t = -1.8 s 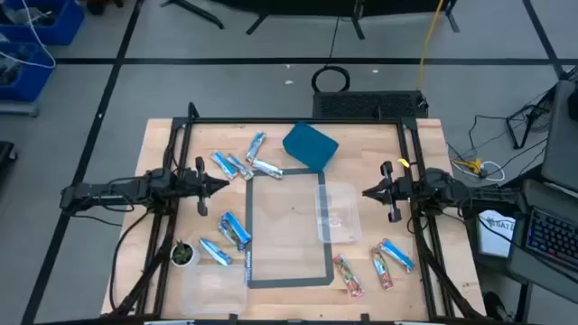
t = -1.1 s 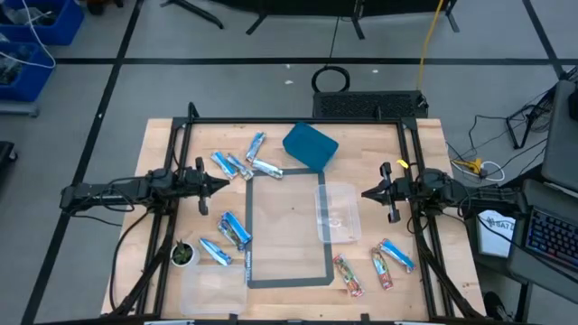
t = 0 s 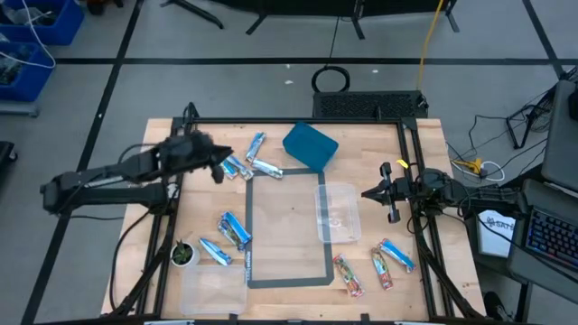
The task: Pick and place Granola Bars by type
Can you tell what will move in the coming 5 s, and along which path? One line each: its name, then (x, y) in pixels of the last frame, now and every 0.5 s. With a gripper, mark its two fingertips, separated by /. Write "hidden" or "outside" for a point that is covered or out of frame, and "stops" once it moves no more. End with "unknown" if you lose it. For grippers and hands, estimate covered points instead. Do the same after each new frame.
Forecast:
blue and silver granola bar: (256, 146) (256, 146) (256, 146) (256, 146) (256, 146) (256, 146) (256, 146) (258, 143) (265, 128) (263, 143) (249, 179)
robot's left gripper: (232, 147)/(234, 150) (239, 132)/(246, 139) (244, 138)/(253, 145) (246, 146)/(255, 154) (246, 145)/(254, 152) (247, 144)/(255, 152) (246, 146)/(252, 152) (251, 149)/(251, 149) (259, 132)/(259, 132) (261, 128)/(261, 129) (233, 198)/(233, 198)

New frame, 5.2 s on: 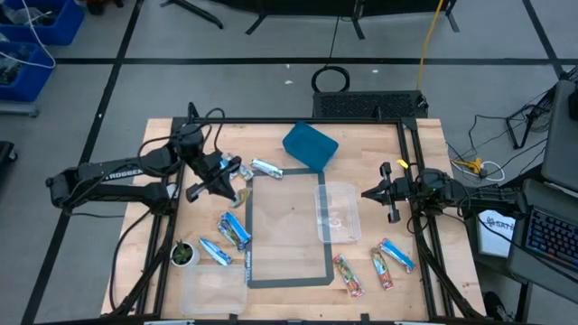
blue and silver granola bar: (240, 198) (242, 195) (262, 136) (278, 127) (304, 125) (302, 133) (300, 140) (302, 145) (304, 150) stops
robot's left gripper: (236, 199)/(236, 199) (239, 196)/(238, 196) (254, 138)/(254, 138) (276, 125)/(276, 125) (300, 134)/(300, 134) (299, 141)/(299, 141) (295, 143)/(295, 143) (296, 143)/(297, 145) (303, 152)/(305, 158) (275, 182)/(269, 189) (261, 168)/(257, 177)

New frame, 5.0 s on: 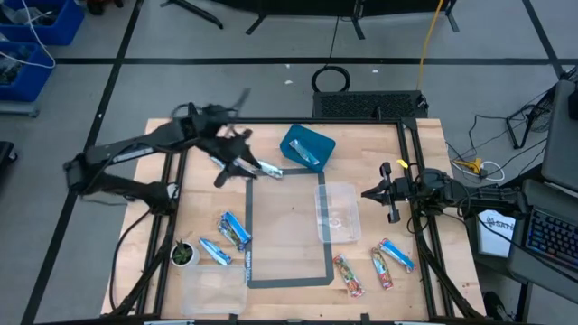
robot's left gripper: (261, 168)/(257, 177) (229, 147)/(233, 153) (212, 157)/(219, 159) (207, 159)/(214, 160) (206, 155)/(213, 156) (208, 157)/(215, 157) (210, 156)/(217, 156) (215, 156)/(221, 156) (218, 158)/(224, 159) (221, 159)/(223, 160) (222, 161)/(222, 161)

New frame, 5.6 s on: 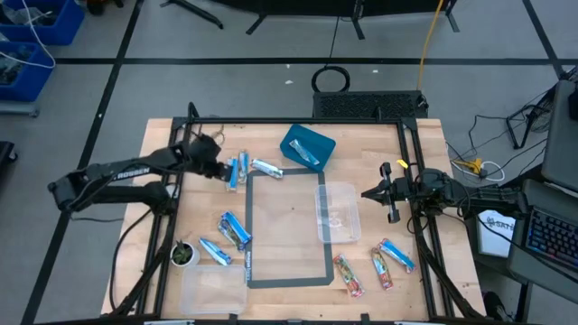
blue granola bar: (232, 174) (232, 174) (232, 174) (232, 174) (233, 172) (234, 167) (236, 163) (245, 161) (260, 161) (263, 164) (271, 159)
robot's left gripper: (229, 172)/(229, 172) (233, 171)/(237, 173) (230, 172)/(236, 173) (229, 174)/(233, 175) (229, 176)/(233, 177) (230, 177)/(230, 177) (231, 166)/(231, 166) (238, 148)/(238, 148) (260, 164)/(260, 164) (263, 191)/(263, 191) (276, 160)/(276, 160)

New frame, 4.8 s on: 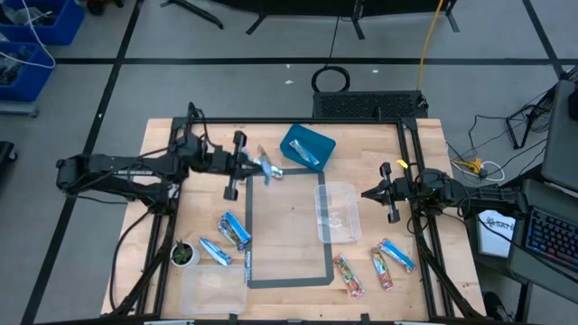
blue granola bar: (266, 165) (278, 150) (291, 135) (299, 129) (301, 136) (298, 144) (292, 149) (291, 151) (296, 154) stops
teal plastic container: (308, 147) (308, 147) (308, 147) (308, 147) (308, 147) (306, 149) (302, 152) stops
robot's left gripper: (268, 169)/(268, 169) (278, 142)/(278, 142) (293, 135)/(293, 135) (291, 126)/(291, 126) (299, 138)/(299, 138) (294, 146)/(294, 146) (289, 151)/(289, 151) (287, 153)/(287, 154) (293, 158)/(295, 161) (286, 149)/(287, 152) (243, 156)/(246, 159)

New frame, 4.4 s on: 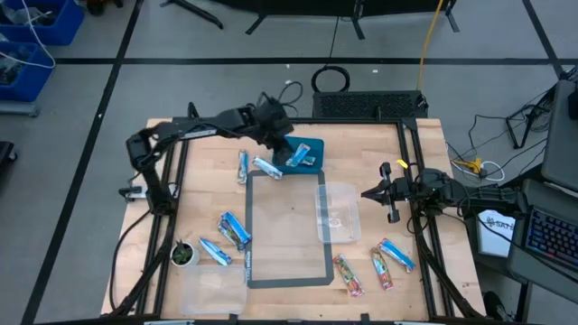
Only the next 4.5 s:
robot's left gripper: (291, 148)/(292, 151) (252, 155)/(255, 158) (237, 151)/(241, 153) (232, 146)/(244, 150) (231, 150)/(243, 153) (235, 152)/(246, 155) (235, 155)/(246, 158) (237, 154)/(248, 157) (241, 155)/(243, 156) (243, 155)/(243, 155)

